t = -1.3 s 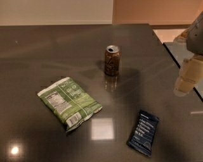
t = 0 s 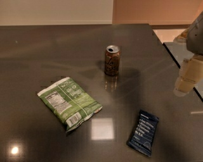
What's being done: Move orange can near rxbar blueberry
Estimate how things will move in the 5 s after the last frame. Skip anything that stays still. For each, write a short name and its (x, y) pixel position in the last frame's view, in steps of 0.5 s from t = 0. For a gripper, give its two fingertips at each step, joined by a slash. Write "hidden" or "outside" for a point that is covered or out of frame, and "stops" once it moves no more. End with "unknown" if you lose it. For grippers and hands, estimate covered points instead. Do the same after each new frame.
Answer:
robot gripper: (179, 94)/(175, 41) (179, 94)/(175, 41) (179, 94)/(175, 41) (172, 90)/(172, 39) (161, 84)/(165, 38) (147, 79)/(153, 38) (137, 76)/(145, 38) (124, 72)/(134, 37) (111, 69)/(121, 39) (102, 67)/(112, 42) (101, 64)/(108, 46)

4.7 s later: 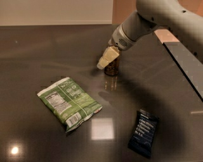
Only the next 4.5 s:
orange soda can: (112, 60) (116, 61) (120, 59) (127, 64) (134, 68) (138, 79) (140, 86) (141, 90) (143, 92) (143, 92)
robot gripper: (100, 67)/(109, 43) (103, 62)/(109, 46) (107, 57)/(111, 46) (114, 60)/(117, 49) (120, 63)/(123, 52) (123, 74)/(127, 61) (125, 82)/(129, 68) (127, 87)/(131, 72) (129, 88)/(134, 73) (128, 96)/(138, 64)

